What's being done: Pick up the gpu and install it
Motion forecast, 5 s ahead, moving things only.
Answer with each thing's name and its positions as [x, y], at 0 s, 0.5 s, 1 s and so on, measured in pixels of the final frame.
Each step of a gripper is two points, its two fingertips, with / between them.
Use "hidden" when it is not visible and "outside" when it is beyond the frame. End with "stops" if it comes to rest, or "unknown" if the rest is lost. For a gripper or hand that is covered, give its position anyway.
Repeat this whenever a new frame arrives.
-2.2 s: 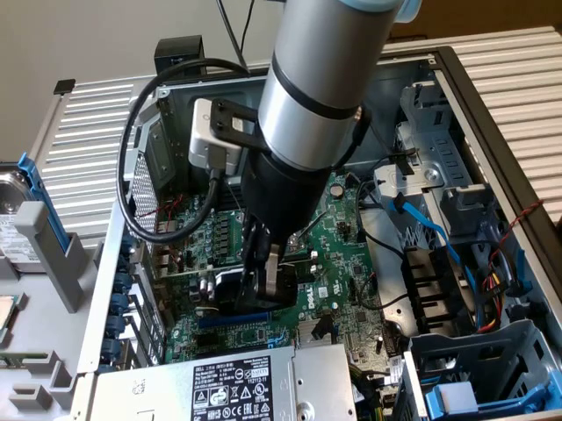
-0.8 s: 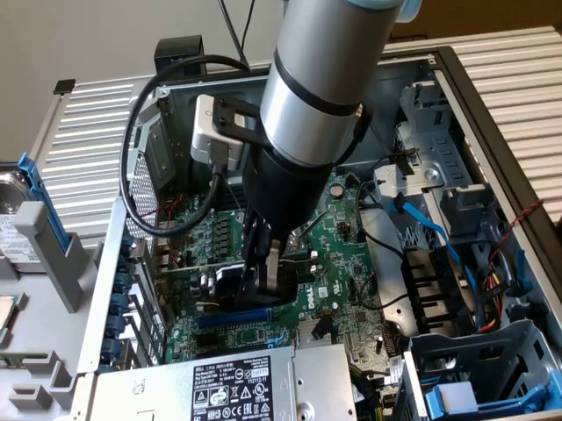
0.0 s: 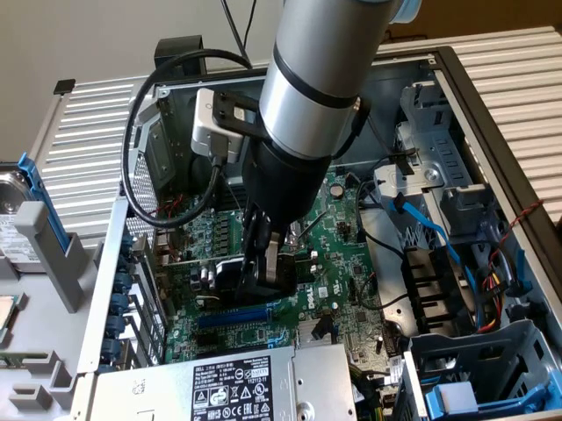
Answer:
black robot gripper: [266, 290]/[263, 266] [264, 292]/[261, 267] [261, 294]/[259, 269] [259, 295]/[257, 271] stops

